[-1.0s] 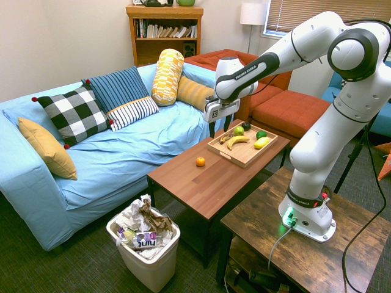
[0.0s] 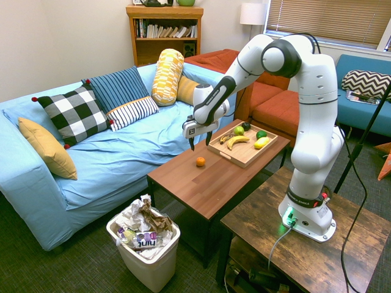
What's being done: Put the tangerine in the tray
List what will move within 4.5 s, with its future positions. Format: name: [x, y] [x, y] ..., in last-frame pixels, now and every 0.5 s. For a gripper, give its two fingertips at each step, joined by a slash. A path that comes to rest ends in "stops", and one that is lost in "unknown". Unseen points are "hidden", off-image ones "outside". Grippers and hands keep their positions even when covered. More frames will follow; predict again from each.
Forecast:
small orange tangerine: [200, 162] [200, 162] [200, 162] [200, 162] [200, 160] [207, 139] [243, 135] [241, 147] stops
robot gripper: [193, 150]/[206, 145] [192, 158]/[205, 153] [193, 163]/[207, 158] [194, 165]/[207, 161] [196, 163]/[205, 159] [203, 142]/[211, 138] [239, 136]/[246, 134] [238, 149]/[246, 146] stops

